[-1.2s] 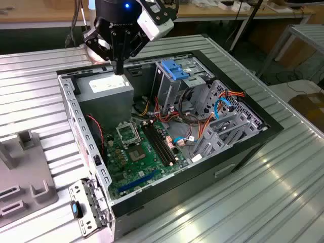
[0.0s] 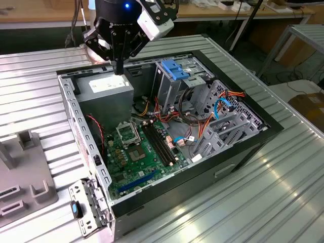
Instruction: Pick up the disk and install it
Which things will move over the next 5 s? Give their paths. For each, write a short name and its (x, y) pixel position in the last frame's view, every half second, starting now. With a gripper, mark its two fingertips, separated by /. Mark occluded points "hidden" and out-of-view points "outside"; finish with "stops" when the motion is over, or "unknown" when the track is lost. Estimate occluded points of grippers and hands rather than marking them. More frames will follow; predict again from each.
gripper: (119, 73)/(119, 73) (113, 74)/(112, 74) (107, 76)/(107, 76) (99, 77)/(99, 78) (95, 79)/(94, 79) (86, 81)/(85, 81) (78, 83)/(78, 83) (61, 86)/(61, 87) (46, 90)/(46, 90) (28, 94)/(28, 94) (6, 99)/(6, 99)

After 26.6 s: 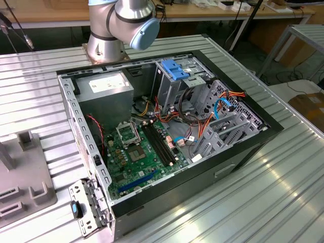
hard disk in blue caddy: hidden hidden hidden (5, 60) (14, 46) (31, 39) (52, 37) (72, 36) (82, 35) (91, 34) (97, 34)
gripper: outside outside outside outside outside outside/(0, 13) (23, 3)/(27, 12) (52, 3)/(57, 11) (68, 3)/(73, 10) (71, 3)/(76, 10) (90, 2)/(96, 9)

